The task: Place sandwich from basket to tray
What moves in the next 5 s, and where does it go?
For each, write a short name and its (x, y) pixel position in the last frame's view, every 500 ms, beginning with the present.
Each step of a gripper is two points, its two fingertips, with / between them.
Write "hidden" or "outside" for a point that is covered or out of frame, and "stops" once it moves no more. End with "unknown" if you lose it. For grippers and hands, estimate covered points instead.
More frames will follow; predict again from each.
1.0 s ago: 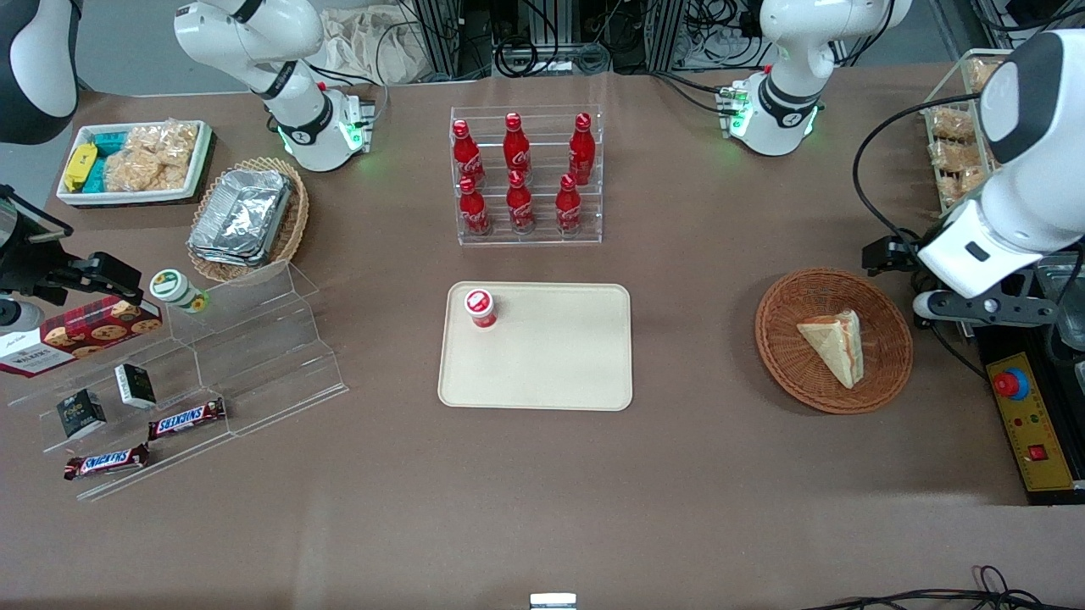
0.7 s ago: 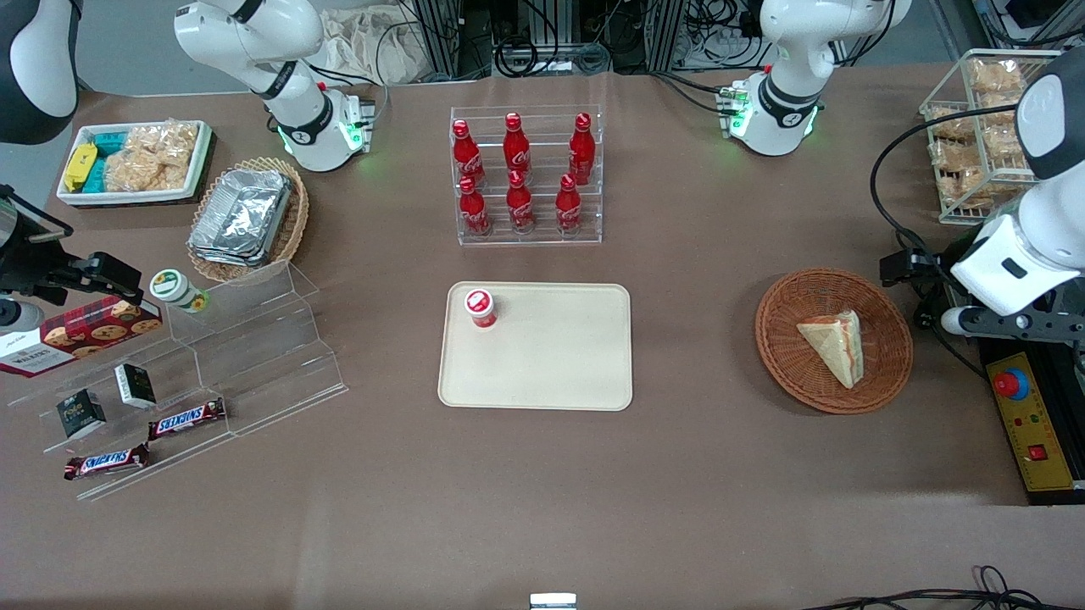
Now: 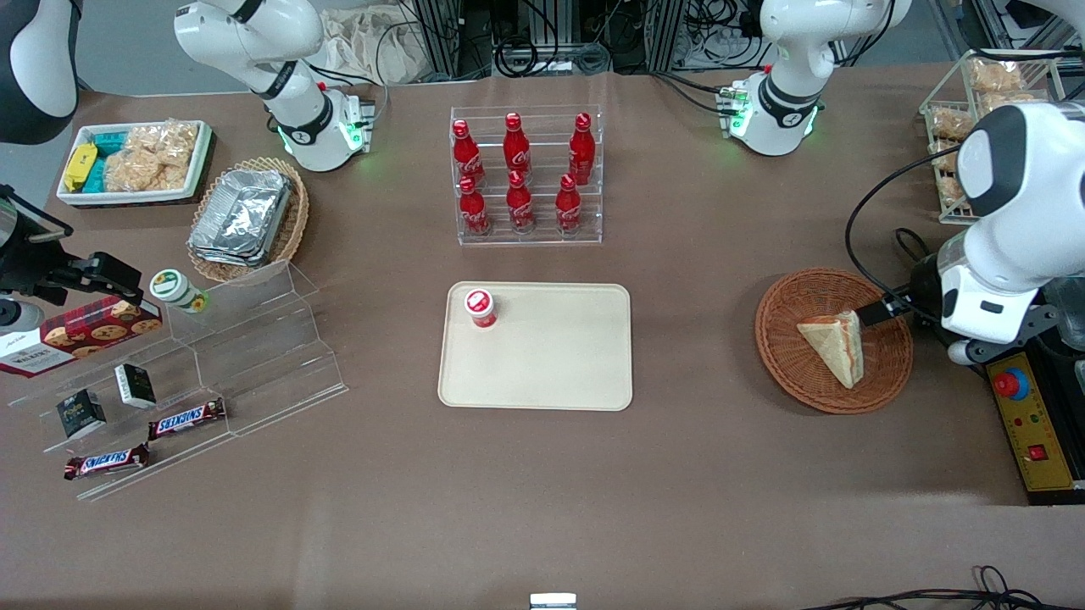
triangular wrapped sandwich: (836, 346) (836, 346) (836, 346) (836, 346) (820, 348) (804, 350) (788, 352) (682, 361) (603, 367) stops
right gripper: (858, 313)/(866, 324) (838, 330)/(850, 340) (834, 334)/(846, 344) (823, 340)/(835, 350) (808, 340)/(825, 349) (793, 340)/(814, 347) (778, 339)/(804, 346) (671, 353)/(697, 358) (603, 363)/(630, 367) (637, 361)/(670, 364) (671, 358)/(710, 362)

